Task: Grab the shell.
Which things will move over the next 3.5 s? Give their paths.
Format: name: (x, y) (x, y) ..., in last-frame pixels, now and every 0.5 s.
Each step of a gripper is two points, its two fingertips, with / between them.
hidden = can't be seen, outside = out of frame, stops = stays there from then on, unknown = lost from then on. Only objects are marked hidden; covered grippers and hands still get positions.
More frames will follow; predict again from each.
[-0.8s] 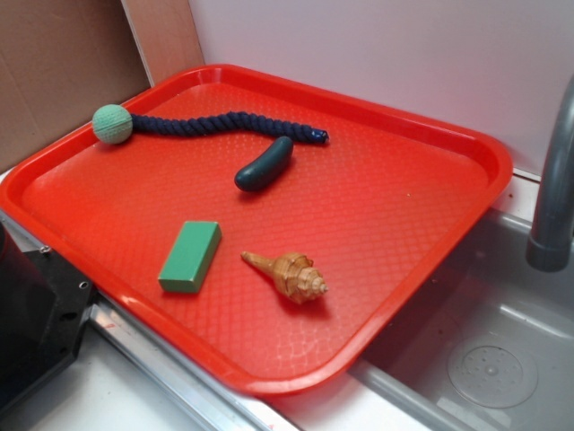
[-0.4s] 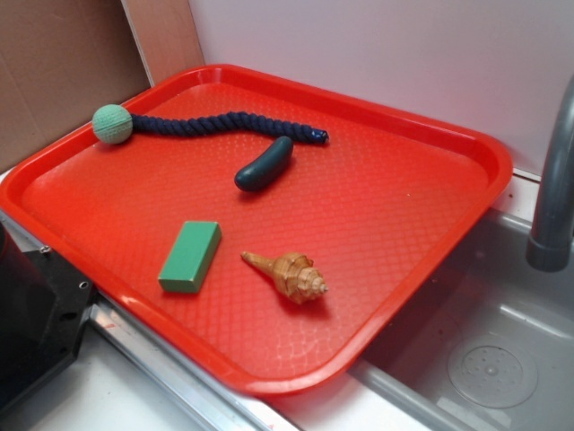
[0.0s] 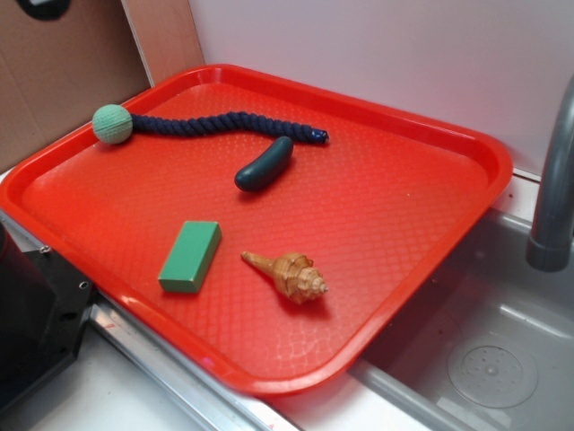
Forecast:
tan spiral seashell: (290, 276) (290, 276) (290, 276) (290, 276) (290, 276) (299, 274) (279, 237) (220, 129)
robot's right gripper: outside/(65, 12) (192, 38)/(168, 74) (267, 108)/(229, 161) (286, 191)/(240, 247) (301, 255)/(260, 313) (320, 271)/(293, 318) (307, 253)/(288, 300) (220, 123)/(234, 154)

